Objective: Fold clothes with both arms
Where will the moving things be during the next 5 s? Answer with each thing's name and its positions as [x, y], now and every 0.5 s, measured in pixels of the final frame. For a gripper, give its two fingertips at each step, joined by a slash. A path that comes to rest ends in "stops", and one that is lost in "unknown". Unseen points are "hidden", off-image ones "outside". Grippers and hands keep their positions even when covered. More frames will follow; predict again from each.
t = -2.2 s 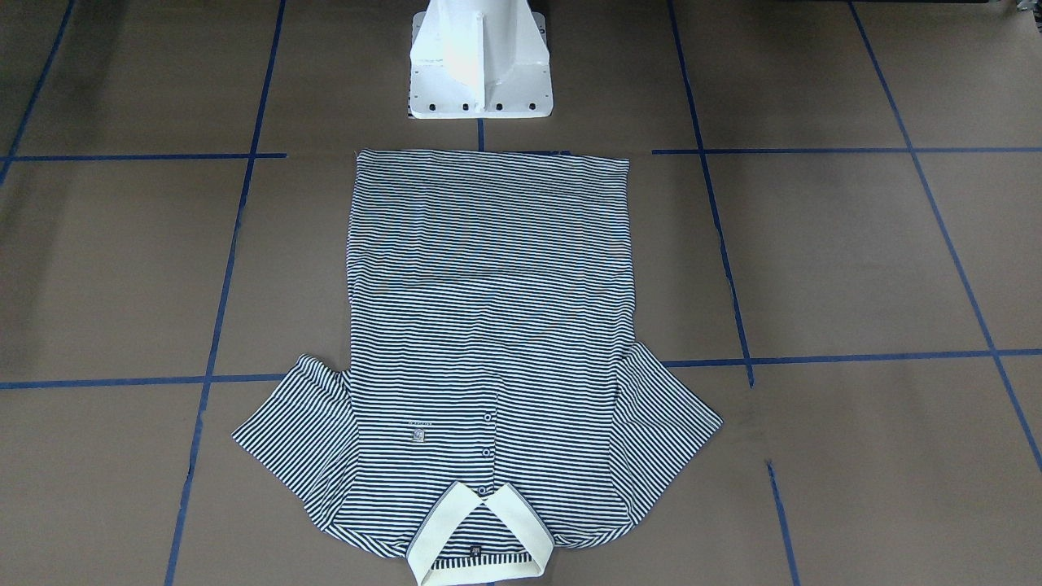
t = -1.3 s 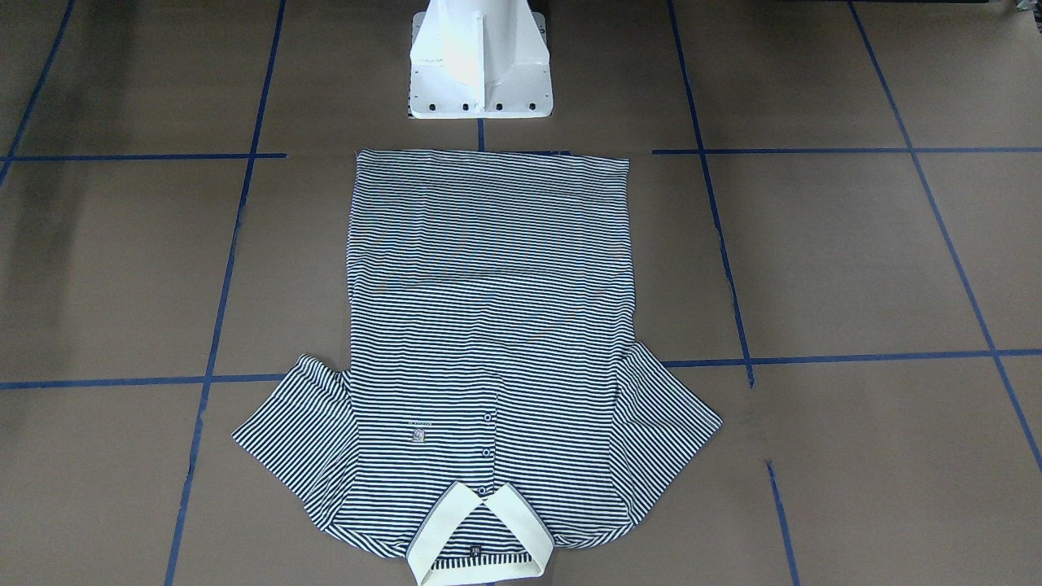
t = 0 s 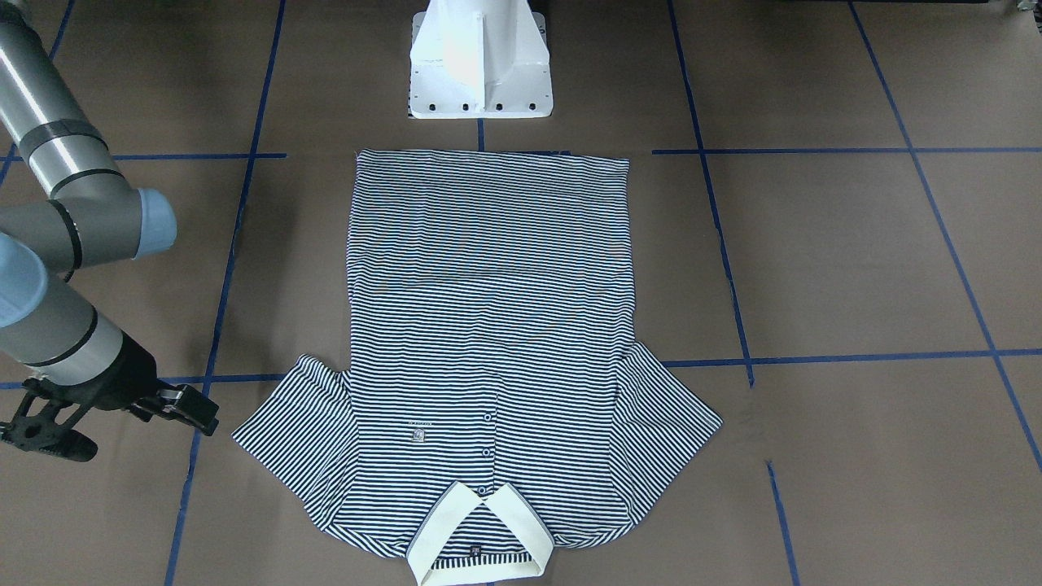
robot's left gripper: outside outside outside outside outside outside outside outside outside outside/[1037, 154] [909, 233]/[854, 207]
robot's right gripper: [223, 432]/[166, 420] [256, 437]/[201, 426] [261, 441]/[211, 431] [254, 440]/[228, 435] [252, 434]/[251, 434] [267, 402]/[267, 402] [312, 379]/[311, 379] [383, 426]/[383, 426] [411, 450]/[410, 450] [446, 465]/[418, 458] [444, 434]/[380, 421]

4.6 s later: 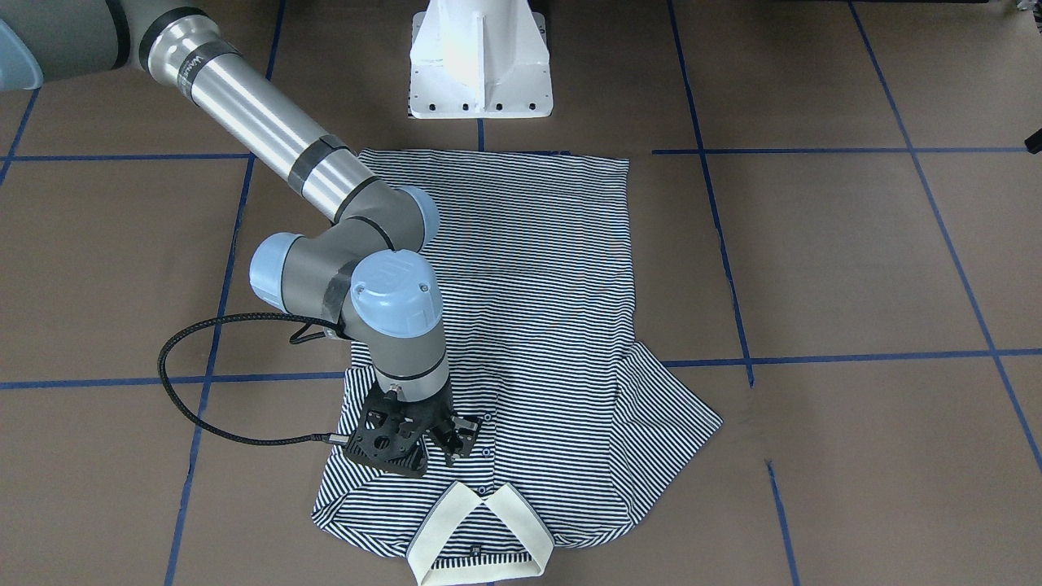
robot's left gripper: outside/[1000, 163] [851, 261]/[794, 239] [761, 378]/[701, 370] [758, 433]/[706, 428] [739, 434]/[702, 431] [724, 436]/[705, 435] [714, 436]/[706, 435] [675, 428]/[674, 428] [582, 415]/[581, 415] [563, 433]/[561, 433] [568, 413]/[535, 413]
robot's right gripper: [461, 463]/[417, 453] [402, 420]/[339, 408] [273, 381]/[212, 375] [254, 376]/[193, 372] [255, 377]/[192, 374] [254, 378]/[192, 374] [253, 379]/[191, 375] [254, 379]/[192, 375] [255, 381]/[193, 376] [254, 387]/[192, 381] [287, 374]/[228, 365]

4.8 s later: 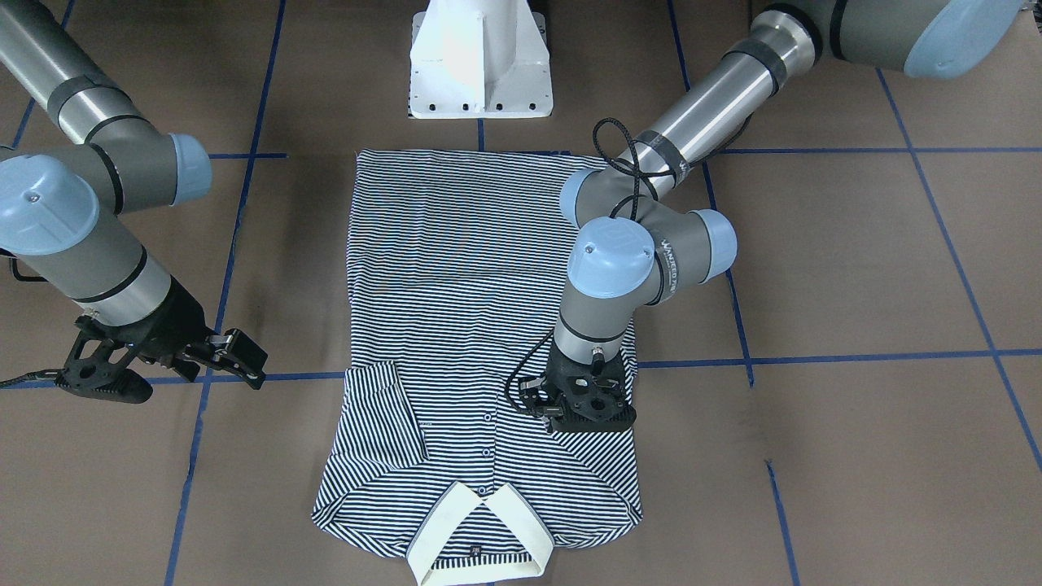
robot's left gripper: [566, 433]/[548, 433] [580, 363]/[538, 359] [597, 321]/[557, 313] [600, 320]/[558, 312] [606, 318]/[565, 311] [609, 317]/[566, 309] [608, 316]/[566, 309] [611, 310]/[568, 303] [601, 229]/[562, 221] [622, 167]/[589, 165] [635, 166]/[604, 166]
robot's right gripper: [261, 386]/[200, 379] [324, 336]/[271, 324] [359, 238]/[319, 221] [371, 189]/[339, 166] [383, 170]/[353, 146] [386, 166]/[359, 144] [378, 168]/[355, 149] [367, 162]/[365, 160] [369, 154]/[368, 153] [364, 142]/[363, 142] [358, 140]/[357, 139]

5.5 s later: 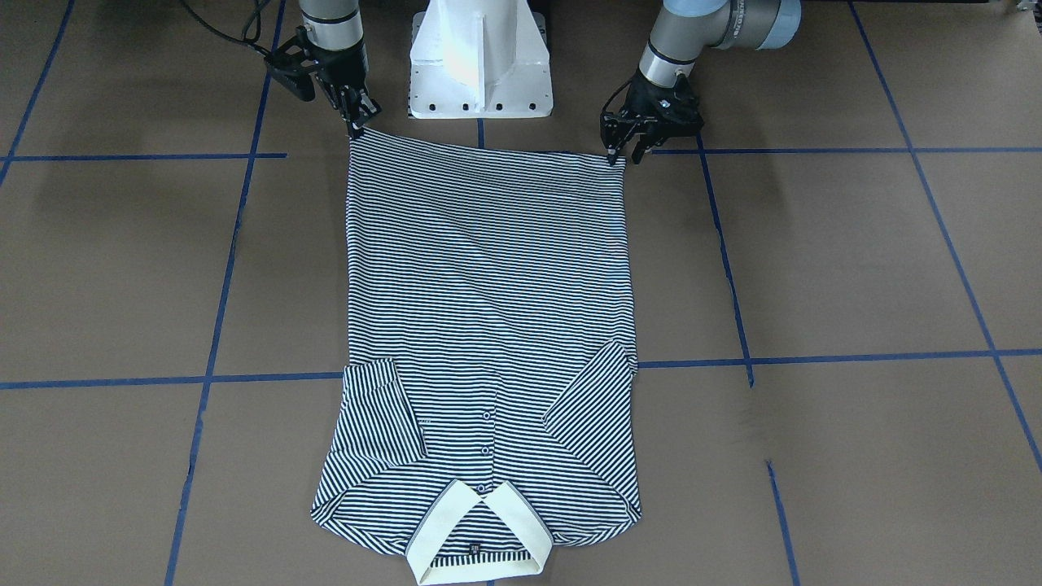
striped polo shirt: [484, 358] [483, 356] [478, 336] [473, 316] [472, 330] [471, 352] [471, 371] stops
robot's left gripper: [633, 167]/[608, 167] [627, 166]/[612, 167] [617, 164]/[617, 164] [607, 108]/[607, 108] [598, 92]/[597, 92] [601, 236]/[601, 236] [633, 363]/[632, 363] [640, 411]/[639, 411] [634, 425]/[633, 425] [645, 425]/[641, 426] [650, 422]/[647, 422]
robot's right gripper: [358, 139]/[358, 139] [358, 139]/[357, 139] [357, 139]/[357, 139] [344, 103]/[343, 103] [317, 102]/[316, 101] [319, 233]/[319, 233] [317, 379]/[316, 379] [305, 452]/[304, 451] [303, 458]/[302, 456] [313, 468]/[299, 455] [332, 454]/[312, 435]

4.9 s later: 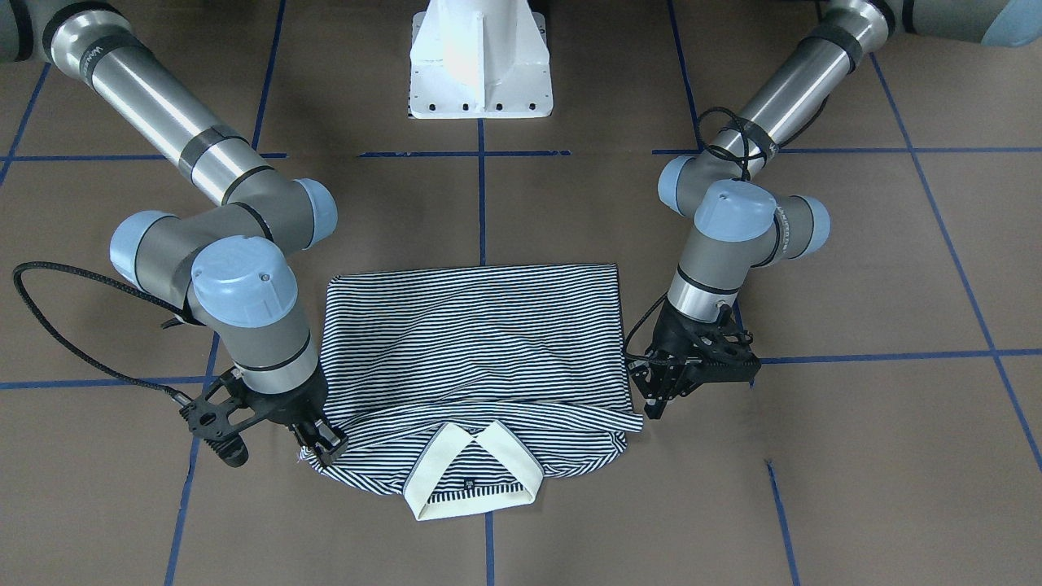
striped polo shirt: [472, 379] [472, 379] [472, 379] [472, 379] [472, 379] [452, 334] [421, 265] [407, 237] stops
robot's left gripper: [651, 422]/[647, 422] [645, 418]/[640, 418] [643, 417]/[638, 417] [642, 415]/[636, 415] [642, 413]/[637, 414] [639, 409]/[632, 409] [612, 385]/[605, 384] [605, 323]/[596, 323] [582, 250]/[568, 250] [573, 226]/[554, 230] [582, 222]/[560, 229]
robot's right gripper: [328, 463]/[309, 445] [344, 343]/[320, 326] [346, 300]/[319, 282] [347, 305]/[321, 288] [344, 293]/[340, 291] [357, 239]/[356, 238] [341, 129]/[340, 129] [346, 96]/[340, 94] [308, 142]/[280, 122] [263, 186]/[233, 158] [263, 194]/[232, 165]

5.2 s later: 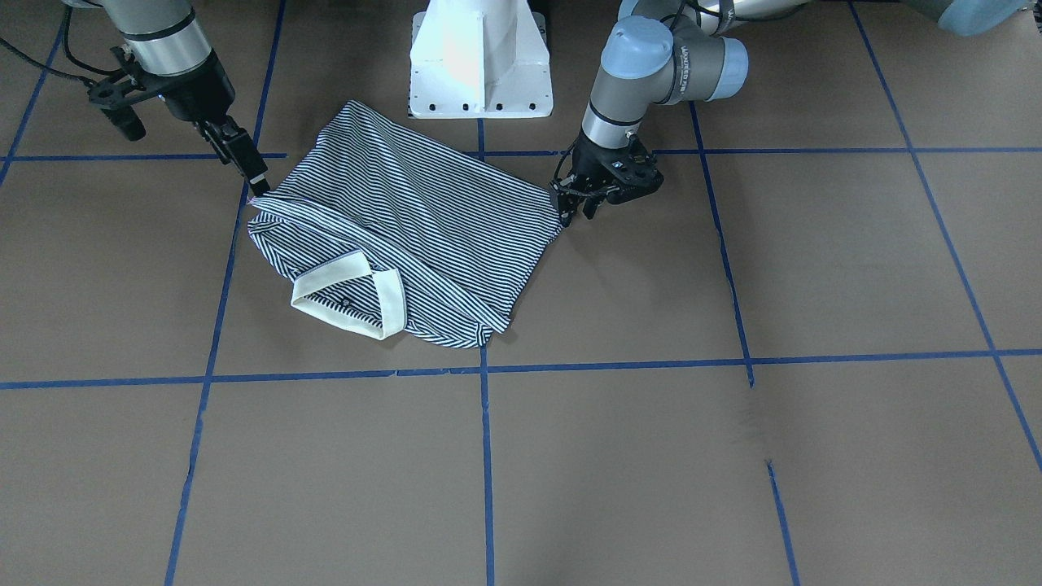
striped polo shirt: [404, 234] [404, 234] [404, 234] [404, 235] [411, 236] [455, 266] [490, 299] [500, 311] stops
robot's left gripper: [584, 221]/[562, 228] [584, 218]/[562, 225] [578, 216]/[561, 221] [569, 216]/[568, 216] [582, 227]/[582, 228] [618, 302]/[617, 302] [632, 432]/[631, 432] [636, 460]/[627, 462] [671, 426]/[659, 428] [691, 395]/[679, 396] [693, 393]/[682, 394]
robot's right gripper: [263, 195]/[233, 166] [264, 195]/[233, 166] [263, 196]/[233, 166] [262, 200]/[232, 170] [266, 200]/[235, 171] [271, 199]/[241, 170] [283, 196]/[251, 169] [307, 199]/[274, 174] [389, 221]/[342, 203] [453, 229]/[398, 221] [467, 235]/[411, 232]

